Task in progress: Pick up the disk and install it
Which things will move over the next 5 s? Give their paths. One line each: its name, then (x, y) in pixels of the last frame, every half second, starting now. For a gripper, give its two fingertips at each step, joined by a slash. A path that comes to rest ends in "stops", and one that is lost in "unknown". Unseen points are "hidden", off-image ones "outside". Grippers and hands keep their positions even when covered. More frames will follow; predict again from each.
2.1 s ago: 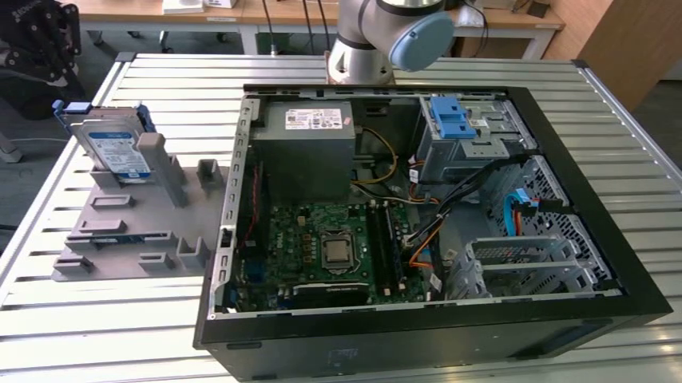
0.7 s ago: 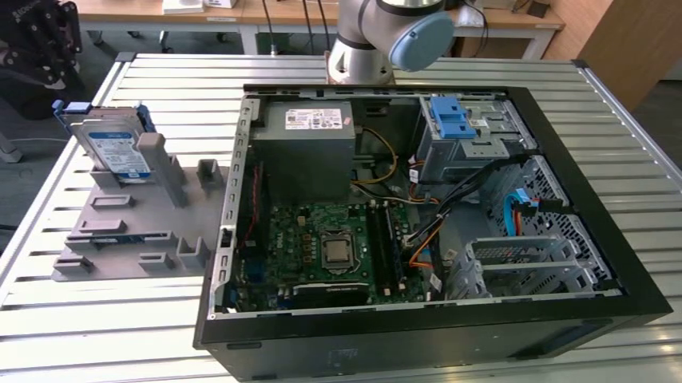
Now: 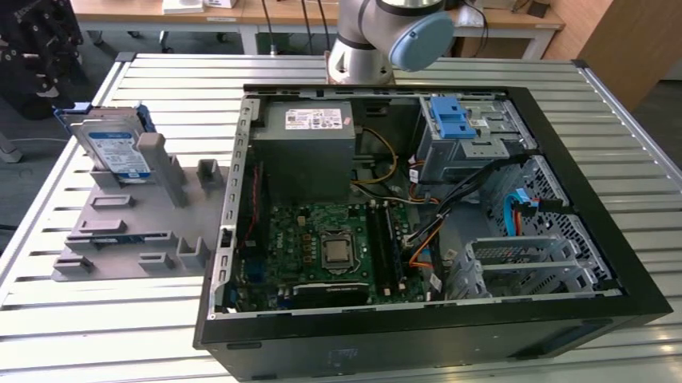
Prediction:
black robot gripper: (63, 109)/(81, 78) (63, 109)/(81, 78) (63, 110)/(81, 80) (64, 112)/(82, 82) (64, 115)/(82, 84) (65, 117)/(83, 86) (65, 118)/(84, 87) (66, 119)/(84, 88) stops

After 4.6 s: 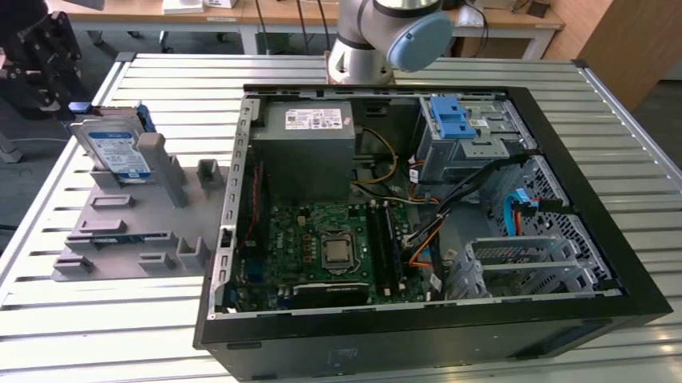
black robot gripper: (67, 121)/(85, 90) (69, 123)/(87, 92) (70, 125)/(88, 94) (72, 127)/(89, 96) (74, 129)/(90, 98) (76, 131)/(92, 100) (78, 133)/(93, 102) stops

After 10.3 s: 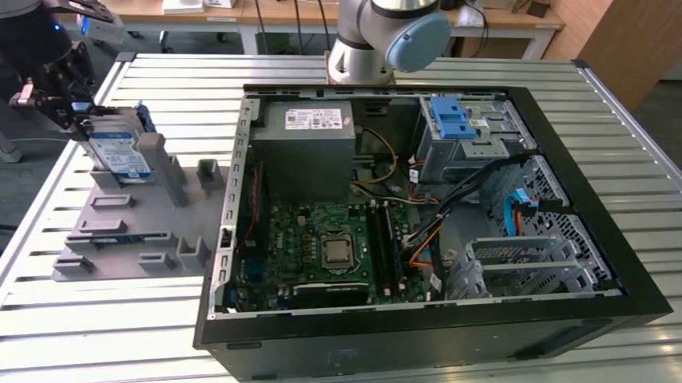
black robot gripper: (86, 140)/(102, 110) (86, 140)/(102, 110) (87, 140)/(101, 112) (89, 139)/(100, 116) (90, 138)/(98, 121) stops

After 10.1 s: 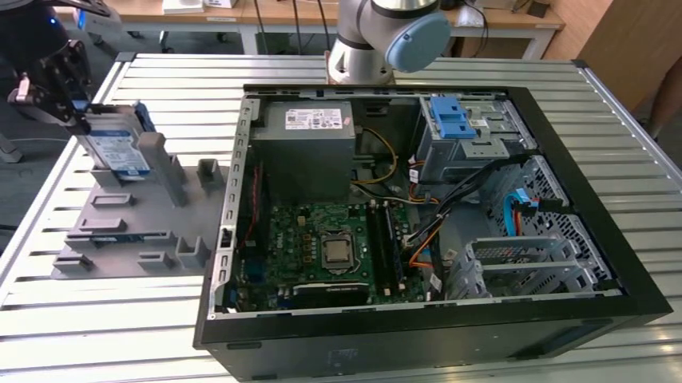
hard disk in blue caddy: (117, 140) (116, 139) (115, 137) (115, 136) (113, 134) (112, 133) (111, 132) (110, 130) stops
black robot gripper: (87, 134)/(94, 120) (86, 133)/(93, 119) (85, 132)/(91, 118) (84, 131)/(90, 117) (83, 129)/(90, 115) (82, 128)/(88, 114) (81, 126)/(87, 112) (80, 124)/(86, 110) stops

